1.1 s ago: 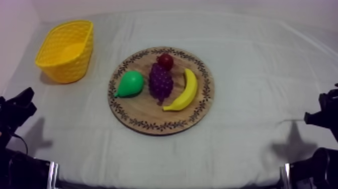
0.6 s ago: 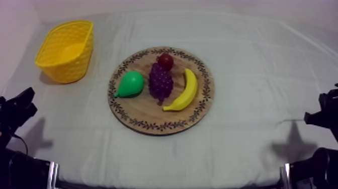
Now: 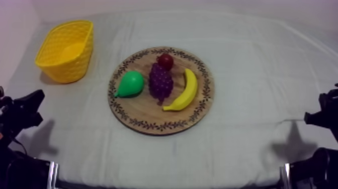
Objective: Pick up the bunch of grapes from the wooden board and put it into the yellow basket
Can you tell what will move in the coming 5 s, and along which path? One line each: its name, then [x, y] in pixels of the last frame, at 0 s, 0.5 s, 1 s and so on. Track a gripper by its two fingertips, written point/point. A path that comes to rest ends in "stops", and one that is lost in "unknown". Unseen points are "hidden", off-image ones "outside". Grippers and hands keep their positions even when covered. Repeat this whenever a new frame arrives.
purple bunch of grapes: [161, 83] [161, 83] [161, 83] [161, 83] [161, 83] [161, 83] [161, 83] [161, 83] [160, 84] [160, 84] [159, 64]
small red round fruit: [165, 62] [165, 62] [165, 62] [165, 62] [165, 62] [165, 62] [165, 62] [165, 62] hidden hidden [157, 62]
robot's left gripper: [43, 97]/[43, 97] [50, 87]/[50, 87] [66, 64]/[66, 64] [125, 53]/[125, 53] [157, 48]/[159, 48] [147, 47]/[181, 50] [139, 62]/[178, 68] [137, 71]/[172, 77] [143, 74]/[173, 81] [148, 77]/[170, 83] [146, 57]/[170, 63]

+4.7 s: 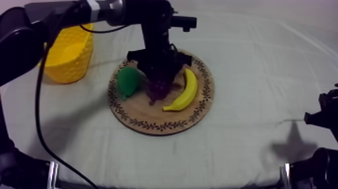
purple bunch of grapes: [160, 84] [158, 51] [127, 23] [70, 16] [66, 25] [61, 34] [63, 43] [68, 51] [71, 58] stops
small red round fruit: hidden [157, 62] [148, 65] [160, 72] [159, 73] [158, 73] [157, 75] [157, 76] [156, 77] [155, 76] [155, 74]
robot's left gripper: [148, 74]/[170, 80] [143, 39]/[169, 44] [115, 18]/[140, 20] [61, 15]/[81, 13] [40, 19]/[59, 15] [49, 33]/[67, 30] [57, 47]/[75, 44] [53, 47]/[80, 44] [46, 38]/[65, 34] [40, 43]/[44, 42] [37, 66]/[37, 66]

